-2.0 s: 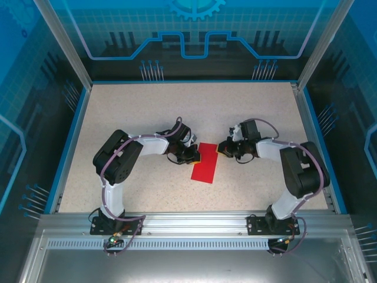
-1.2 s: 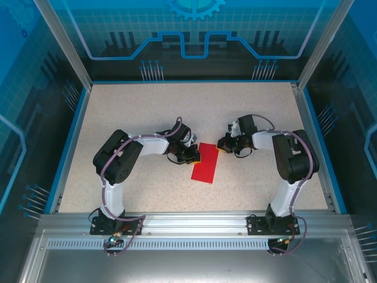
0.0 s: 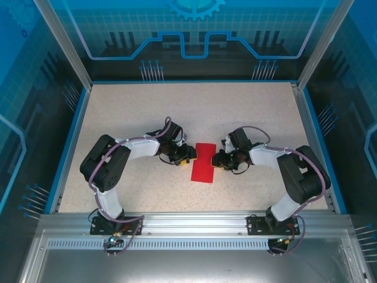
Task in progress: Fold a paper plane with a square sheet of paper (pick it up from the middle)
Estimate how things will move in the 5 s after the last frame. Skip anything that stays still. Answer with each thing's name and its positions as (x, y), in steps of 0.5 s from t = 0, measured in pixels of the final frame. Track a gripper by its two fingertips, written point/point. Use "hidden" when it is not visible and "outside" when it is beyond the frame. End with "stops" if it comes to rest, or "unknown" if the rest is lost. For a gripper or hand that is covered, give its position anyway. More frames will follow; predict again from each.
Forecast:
robot's left gripper: (189, 162)/(196, 159) (189, 163)/(196, 160) (189, 163)/(196, 160) (191, 164)/(198, 161) (195, 164)/(200, 161) (199, 159)/(201, 157) (201, 157)/(201, 157) (203, 153)/(203, 153) stops
robot's right gripper: (212, 164)/(215, 166) (212, 163)/(215, 164) (211, 162)/(214, 164) (212, 164)/(215, 166) (212, 164)/(215, 166) (212, 164)/(215, 166) (208, 165)/(215, 165) (211, 162)/(221, 162) (196, 169)/(208, 163) (195, 167)/(205, 162) (201, 166)/(205, 164)

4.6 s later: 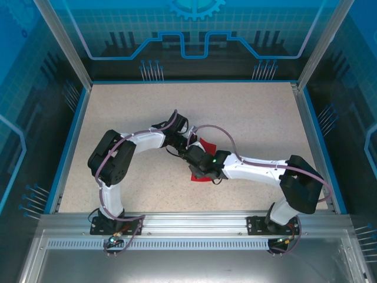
robot's left gripper: (202, 154)/(202, 154) (202, 154)/(202, 154) (189, 155)/(197, 152) (188, 158)/(198, 152) (195, 161)/(202, 155) (201, 158)/(203, 156) (201, 157)/(203, 156) (202, 157)/(203, 157) (202, 158)/(203, 157) (199, 160)/(203, 157) (192, 158)/(202, 152)
robot's right gripper: (196, 168)/(206, 162) (202, 166)/(205, 164) (204, 167)/(206, 166) (206, 166)/(207, 166) (203, 168)/(205, 167) (201, 171)/(207, 167) (201, 177)/(209, 171) (193, 180)/(202, 171) (200, 174)/(201, 173) (207, 171)/(207, 171) (209, 168)/(209, 168)

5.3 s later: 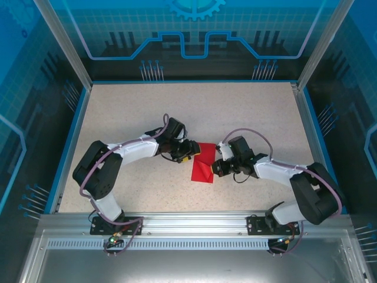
robot's left gripper: (190, 158)/(199, 154) (195, 162)/(200, 159) (199, 164)/(204, 162) (202, 164)/(206, 162) (207, 163)/(207, 163) (207, 164)/(207, 164) (207, 165)/(207, 165) (206, 166)/(206, 166) (206, 168)/(206, 168) stops

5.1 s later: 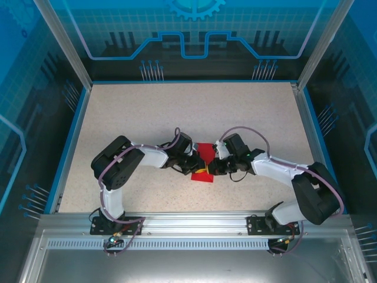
robot's right gripper: (208, 170)/(208, 170) (207, 177)/(207, 177) (210, 178)/(210, 178) (210, 178)/(210, 178) (207, 177)/(208, 178) (210, 182)/(211, 182) (212, 185)/(214, 185) (209, 179)/(211, 180) stops

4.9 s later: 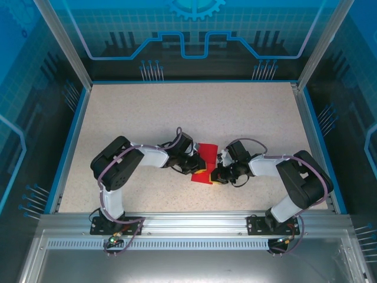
robot's left gripper: (204, 170)/(205, 169) (201, 167)/(202, 166) (196, 160)/(197, 159) (192, 157)/(195, 156) (201, 161)/(203, 160) (200, 167)/(202, 166) stops
robot's right gripper: (211, 181)/(211, 181) (211, 181)/(211, 181) (211, 181)/(211, 181) (211, 181)/(211, 181) (211, 181)/(211, 181) (212, 180)/(212, 180) (204, 171)/(204, 171) (204, 173)/(204, 173) (204, 173)/(204, 173) (207, 178)/(207, 178) (211, 182)/(211, 182)

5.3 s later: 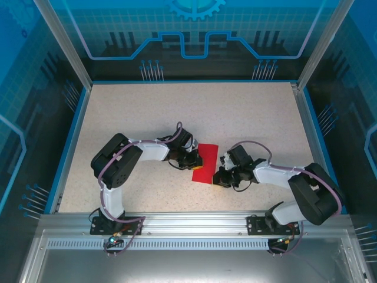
robot's left gripper: (201, 167)/(202, 166) (201, 167)/(202, 166) (205, 165)/(206, 165) (206, 174)/(207, 174) (200, 167)/(201, 167) (193, 160)/(195, 159) (197, 156)/(199, 155) (201, 161)/(203, 160) (201, 162)/(202, 161) stops
robot's right gripper: (213, 183)/(213, 183) (209, 180)/(210, 180) (209, 180)/(209, 180) (209, 180)/(209, 180) (209, 180)/(209, 180) (209, 180)/(209, 180) (209, 176)/(211, 177) (213, 169)/(219, 171) (211, 169)/(216, 172) (209, 169)/(214, 171) (208, 168)/(211, 169)

